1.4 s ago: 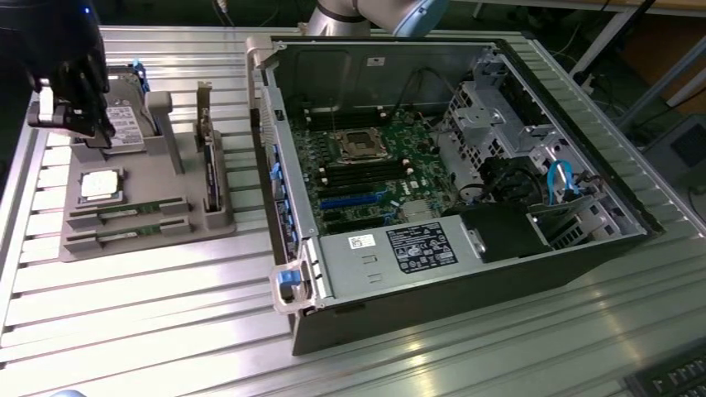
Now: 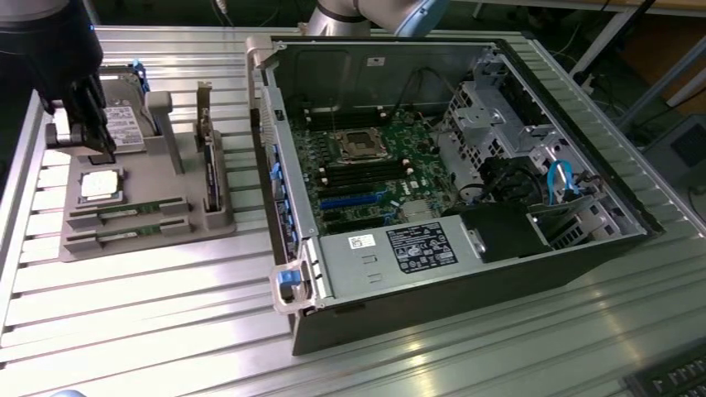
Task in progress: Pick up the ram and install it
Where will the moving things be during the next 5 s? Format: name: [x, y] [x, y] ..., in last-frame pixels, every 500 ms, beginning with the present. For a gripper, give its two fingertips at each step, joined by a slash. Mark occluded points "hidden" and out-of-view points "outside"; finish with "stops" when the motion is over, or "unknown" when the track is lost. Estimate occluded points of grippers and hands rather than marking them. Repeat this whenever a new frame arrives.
robot gripper: [104, 162]/[107, 149] [105, 167]/[108, 154] [106, 173]/[109, 159] [107, 178]/[111, 164] [109, 184]/[112, 171] [111, 192]/[114, 178] [114, 200]/[116, 185] [115, 206]/[117, 192] [117, 213]/[119, 199] [118, 217]/[120, 202] [121, 220]/[122, 206]

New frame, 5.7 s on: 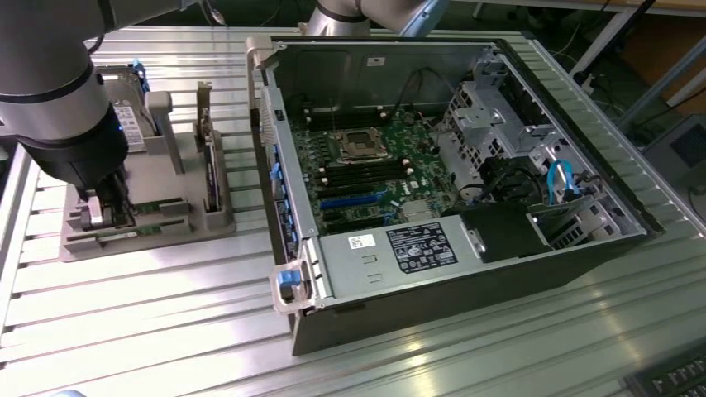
robot gripper: [125, 226]/[126, 212] [127, 230]/[128, 216] [129, 232]/[129, 217] [130, 233]/[130, 219] [130, 234]/[130, 220] [131, 235]/[131, 221] [132, 236]/[132, 223] stops

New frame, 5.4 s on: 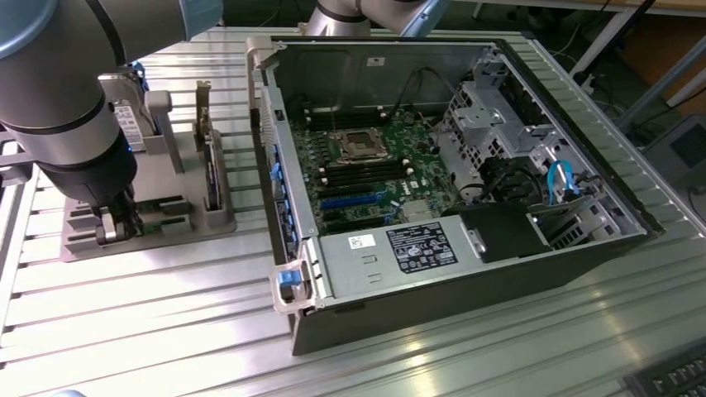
green RAM stick: [127, 230] [126, 228] [125, 226] [121, 217] [119, 213] [118, 212] [112, 208] [105, 201] [99, 193] [93, 184] [86, 175]
robot gripper: [134, 232]/[134, 227] [132, 229]/[132, 226] [131, 227]/[131, 224] [127, 219]/[127, 215] [126, 215]/[126, 212] [125, 214]/[125, 211] [119, 210]/[119, 207] [113, 203]/[113, 200] [107, 195]/[107, 192] [101, 187]/[101, 184] [95, 179]/[95, 175]

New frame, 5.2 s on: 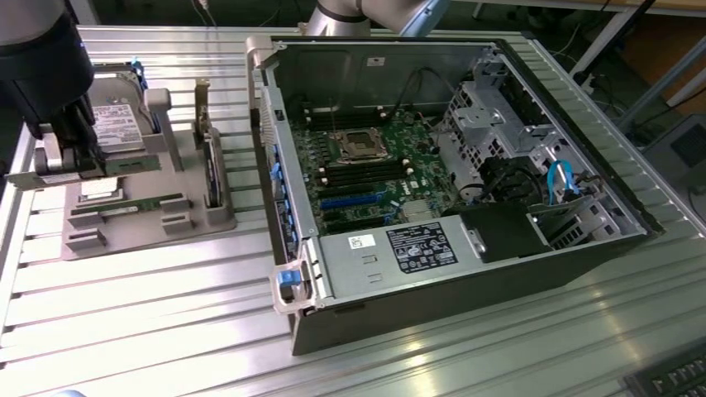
green RAM stick: [84, 172] [79, 166] [74, 160] [69, 153] [83, 148] [97, 143] [111, 139] [131, 133] [165, 122] [194, 113] [219, 106]
robot gripper: [93, 175]/[93, 172] [88, 169]/[88, 166] [83, 163]/[84, 160] [78, 157]/[79, 153] [92, 152]/[93, 148] [106, 147]/[107, 143] [121, 142]/[121, 139] [141, 137]/[141, 133] [176, 126]/[176, 122] [205, 116]/[205, 113] [231, 108]/[231, 105]

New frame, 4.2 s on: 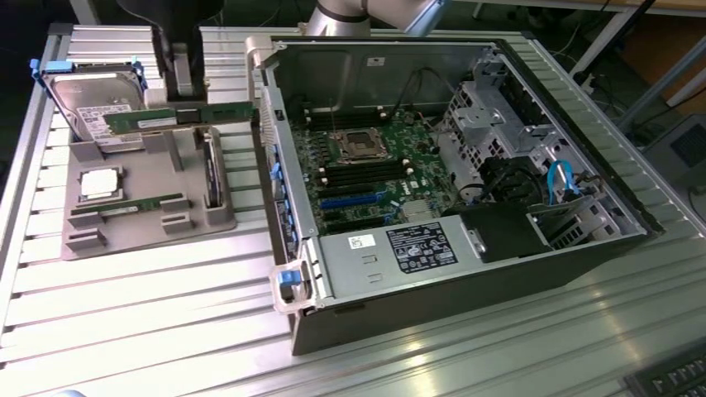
green RAM stick: [179, 118] [204, 110] [231, 105] [261, 102] [290, 99] [319, 96] [349, 93] [355, 92] [361, 91] [367, 90] [371, 90]
robot gripper: [190, 121]/[190, 118] [215, 113]/[215, 110] [242, 107]/[242, 104] [272, 104]/[271, 101] [301, 101]/[300, 98] [330, 98]/[329, 95] [360, 95]/[359, 92] [366, 94]/[365, 91] [372, 93]/[371, 89] [378, 92]/[377, 88] [382, 92]/[381, 89]

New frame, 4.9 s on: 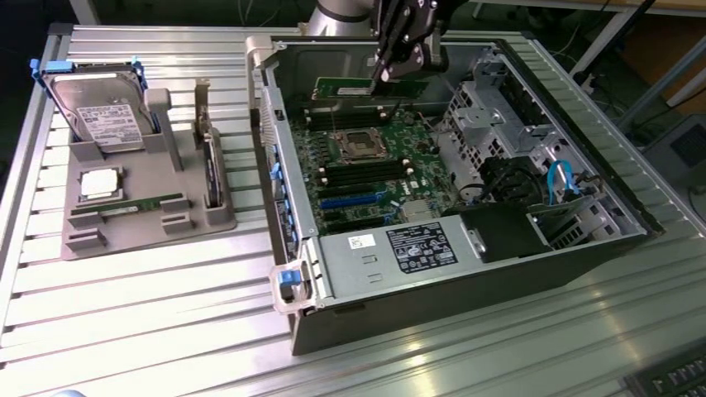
green RAM stick: [370, 89] [376, 91] [380, 92] [383, 93] [384, 85] [385, 78] [386, 72] [386, 66] stops
robot gripper: [381, 92]/[379, 88] [387, 93]/[386, 90] [391, 94]/[390, 91] [394, 95]/[393, 92] [395, 88]/[394, 85] [396, 81]/[395, 78] [396, 75]/[395, 72] [396, 69]/[395, 66] stops

